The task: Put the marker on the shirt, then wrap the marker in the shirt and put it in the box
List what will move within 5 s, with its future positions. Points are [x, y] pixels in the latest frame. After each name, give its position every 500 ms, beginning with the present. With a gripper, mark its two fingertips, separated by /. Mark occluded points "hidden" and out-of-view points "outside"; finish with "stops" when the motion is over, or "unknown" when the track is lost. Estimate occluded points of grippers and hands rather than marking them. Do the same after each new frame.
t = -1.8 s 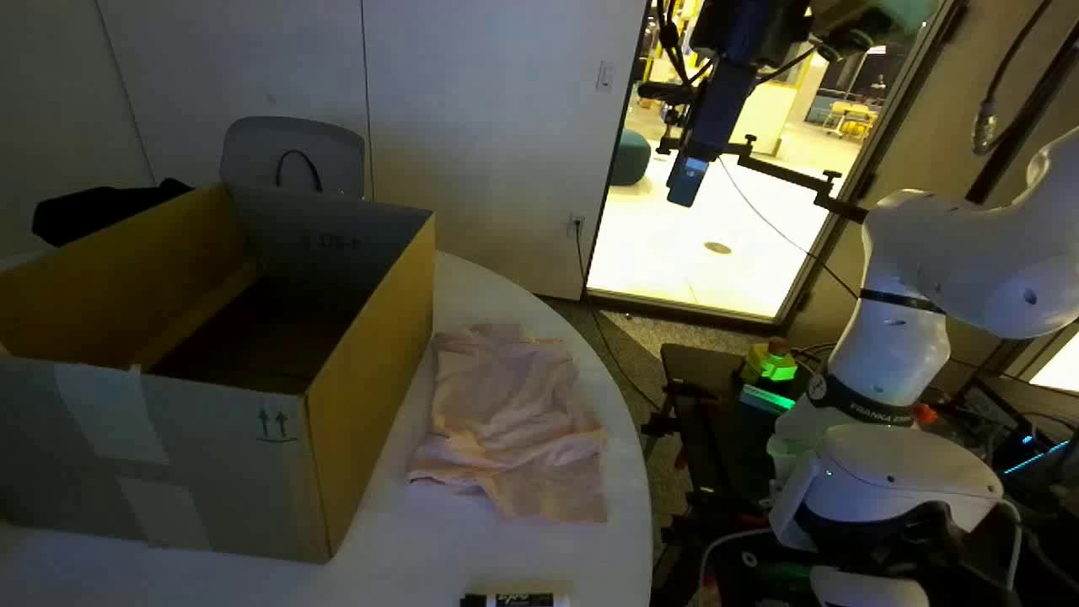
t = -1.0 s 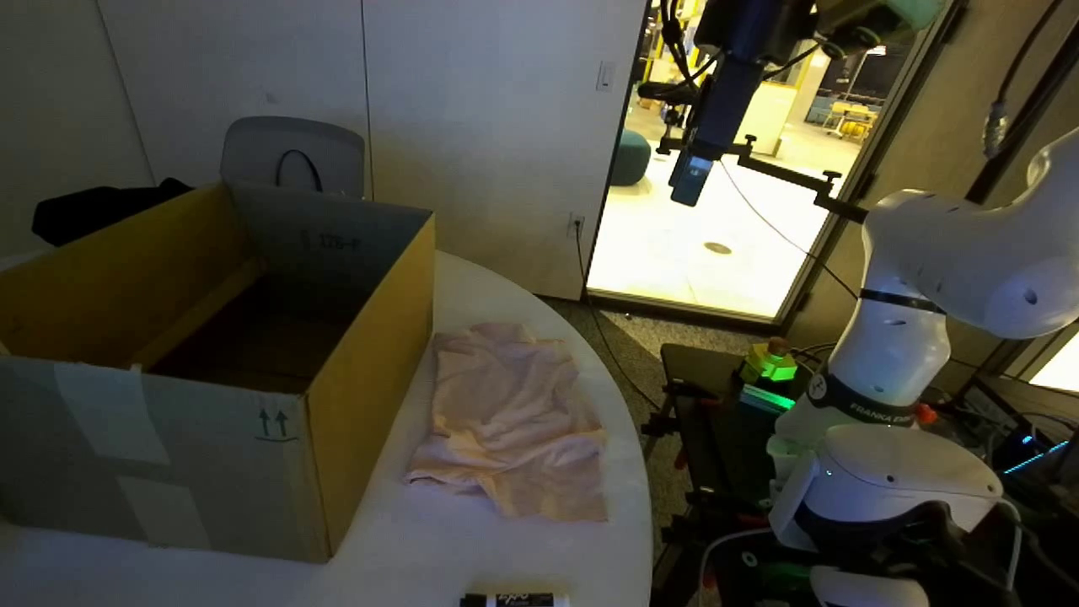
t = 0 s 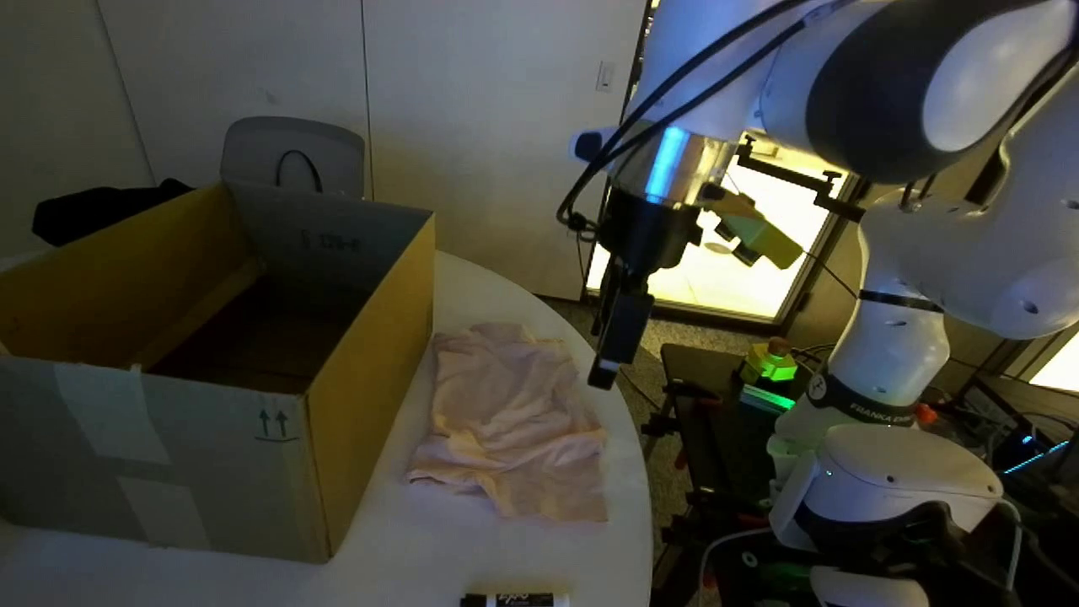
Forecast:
gripper: [597, 333]/[597, 380] [595, 415]/[607, 479] [586, 483]/[608, 560] [568, 537]/outside [560, 569]/outside [548, 583]/outside [534, 587]/outside [527, 583]/outside [528, 583]/outside [529, 587]/outside outside

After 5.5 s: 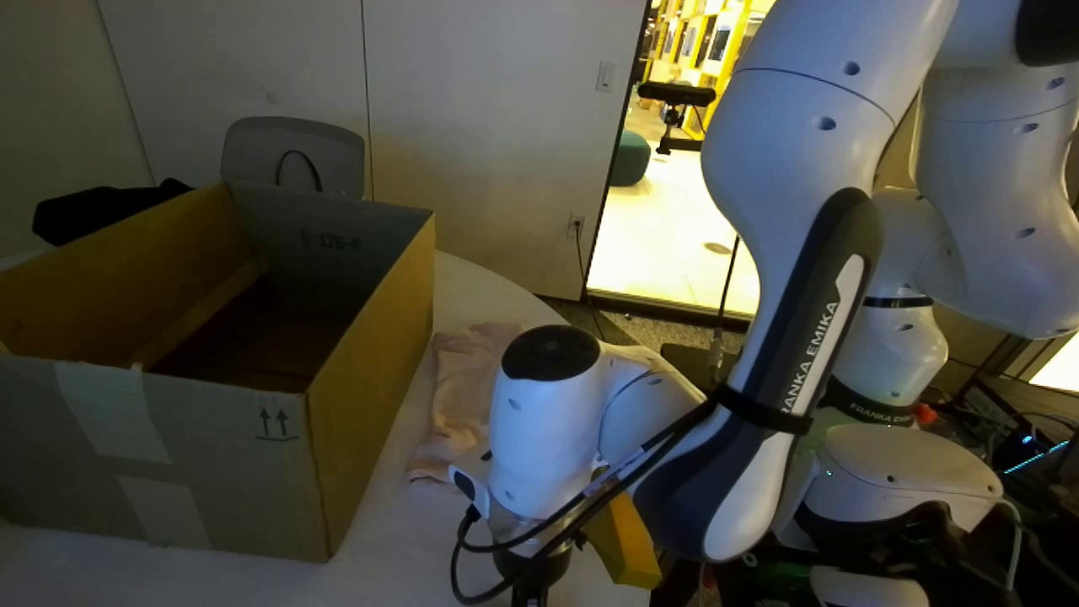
black and white marker: hidden hidden [504, 489] [504, 468] [505, 432] [506, 397] [502, 391] stops
gripper: outside [518, 596]/outside [518, 524]/[517, 542] [505, 441]/[501, 453] [510, 398]/[505, 408] [514, 389]/[509, 398] [508, 386]/[503, 396] [509, 374]/[492, 404] [508, 363]/[485, 401] [521, 393]/[504, 439] [525, 454]/[514, 512]

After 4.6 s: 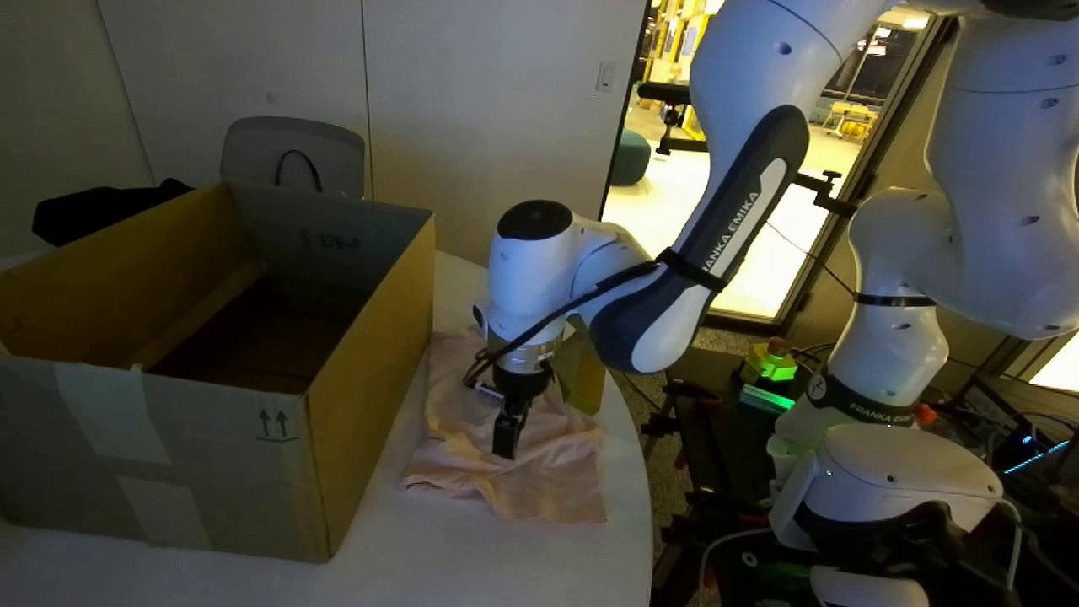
pink shirt: [507, 428] [507, 428] [507, 428] [507, 428] [507, 429] [504, 432] [502, 428] [501, 414] [498, 395] [503, 382] [505, 377]
gripper: [523, 405]/[507, 453] [527, 464]/[516, 524] [537, 487]/[529, 549] [539, 489]/[528, 549] [539, 486]/[525, 544] [530, 500]/[520, 530] [524, 498]/[521, 504] [510, 438]/[508, 444] [511, 384]/[507, 390] [530, 359]/[526, 363] [537, 340]/[531, 345]

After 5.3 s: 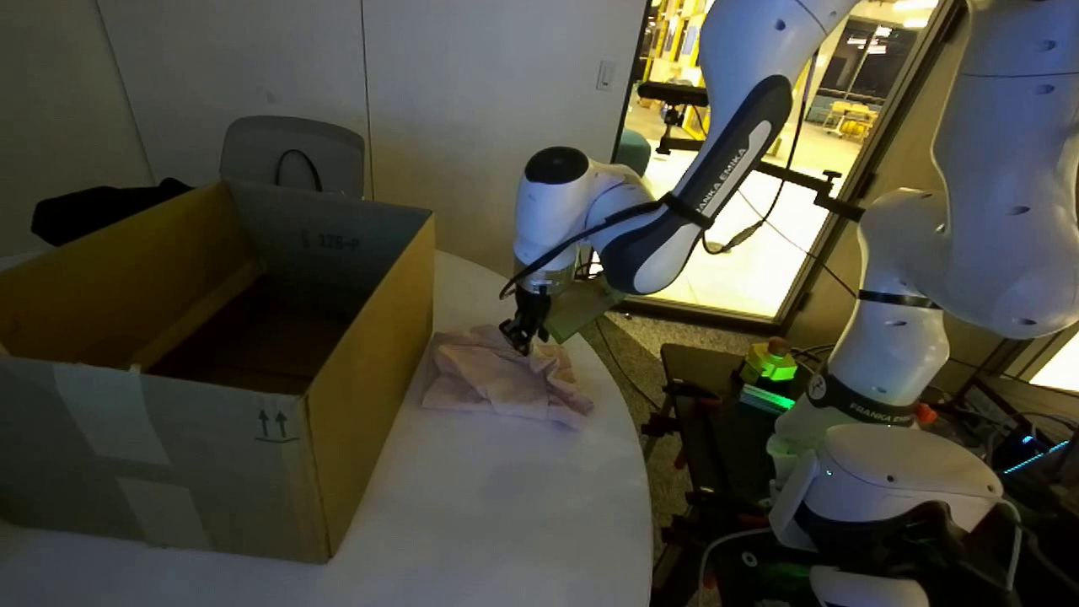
gripper: [541, 338]/[523, 351] [566, 336]/[530, 363] [586, 336]/[554, 362] [592, 318]/[565, 339] [518, 320]/[495, 341] [481, 313]/[460, 333] [490, 306]/[471, 326] [499, 304]/[482, 325] [509, 306]/[496, 324] [514, 324]/[503, 343] [517, 337]/[509, 353]

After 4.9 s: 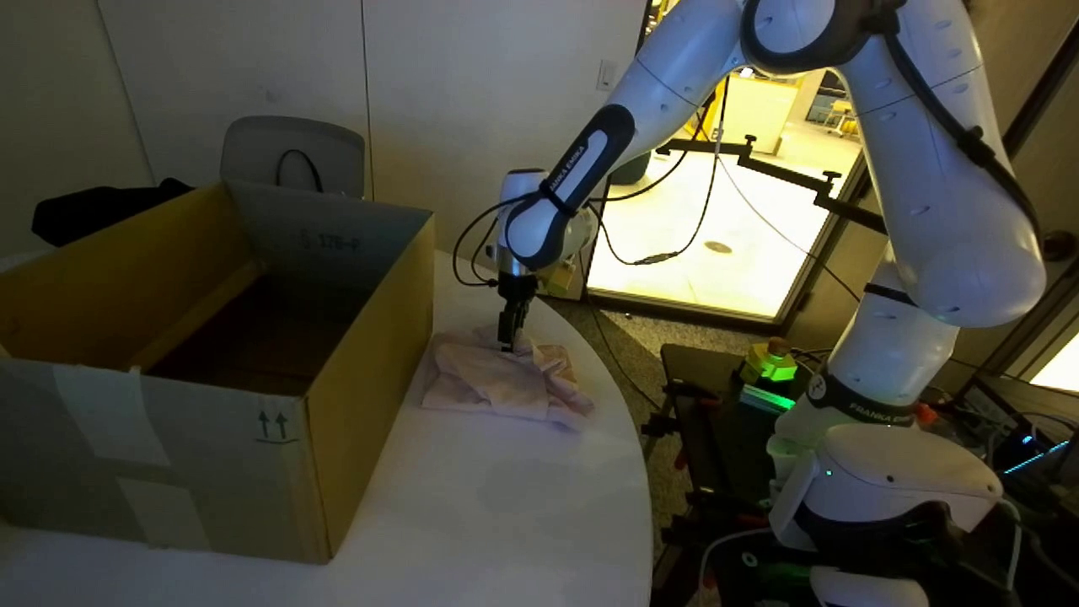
pink shirt: [506, 376] [509, 371] [509, 369] [509, 370] [511, 378] [512, 389] [513, 392] stops
gripper: [517, 336]/[508, 354] [513, 340]/[509, 348] [510, 340]/[509, 341] [510, 341]/[510, 343] [510, 373]/[511, 376] [514, 388]/[517, 403] [523, 371]/[529, 407] [538, 365]/[545, 404] [533, 382]/[539, 421] [531, 388]/[534, 426] [529, 393]/[530, 432]

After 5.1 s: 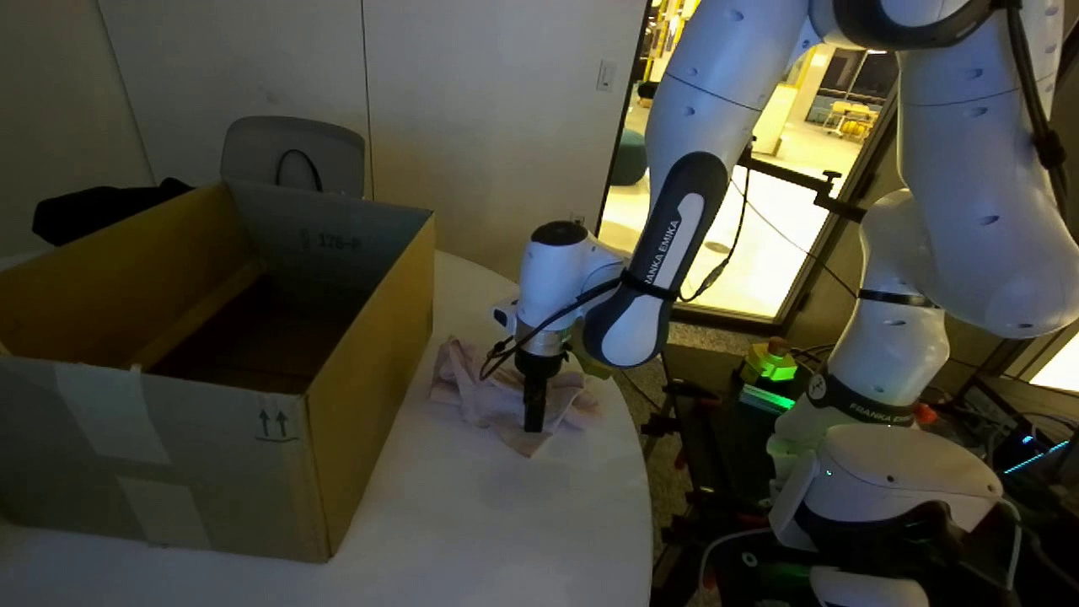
pink shirt: [513, 398] [513, 392] [511, 393] [503, 368] [486, 330] [455, 266] [387, 245] [271, 251] [209, 270] [241, 378] [241, 384]
gripper: [528, 394]/[529, 432] [529, 402]/[529, 419] [534, 397]/[534, 397] [528, 363]/[528, 363] [518, 325]/[518, 325] [492, 261]/[492, 261] [414, 230]/[414, 230] [302, 242]/[302, 242] [252, 257]/[247, 259] [283, 250]/[239, 267] [341, 198]/[285, 223]

